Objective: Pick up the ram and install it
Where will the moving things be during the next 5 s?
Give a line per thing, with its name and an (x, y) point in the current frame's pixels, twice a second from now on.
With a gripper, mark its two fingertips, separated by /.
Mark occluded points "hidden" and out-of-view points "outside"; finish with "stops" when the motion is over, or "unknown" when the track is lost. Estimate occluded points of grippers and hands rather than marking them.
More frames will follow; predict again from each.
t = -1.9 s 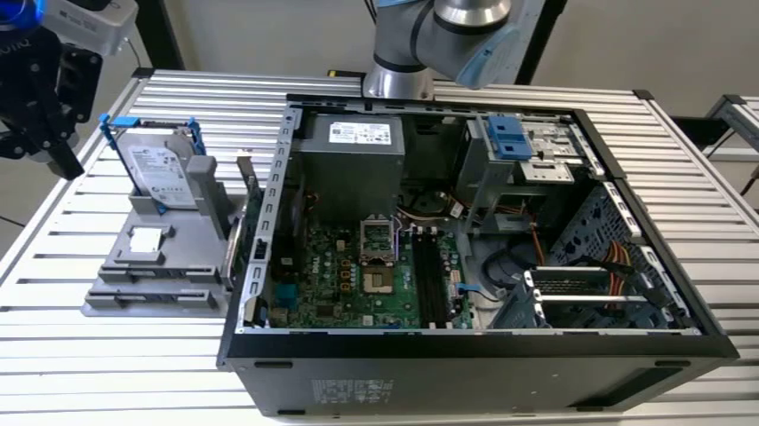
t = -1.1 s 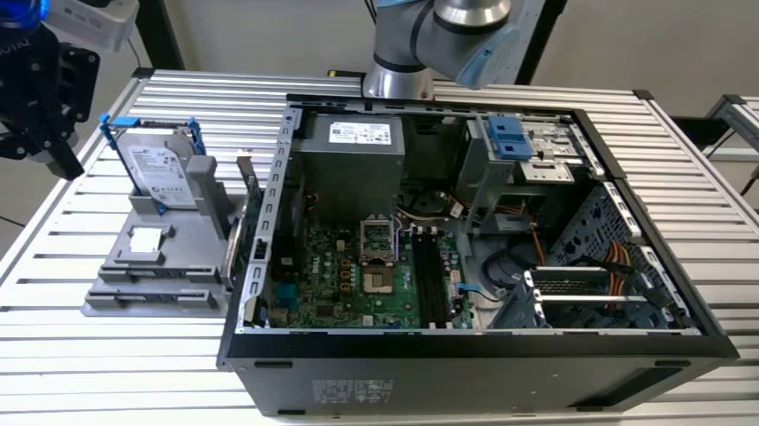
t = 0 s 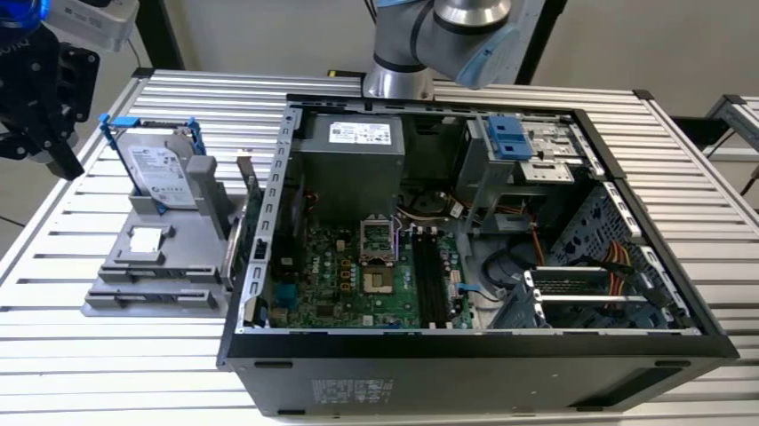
gripper: (70, 172)/(70, 172) (70, 172)/(70, 172) (69, 172)/(69, 172) (69, 173)/(69, 173) (70, 173)/(70, 173) (72, 174)/(72, 174) (72, 174)/(72, 174) (72, 174)/(72, 174) (73, 174)/(73, 174) (77, 174)/(77, 174) (83, 158)/(64, 184)

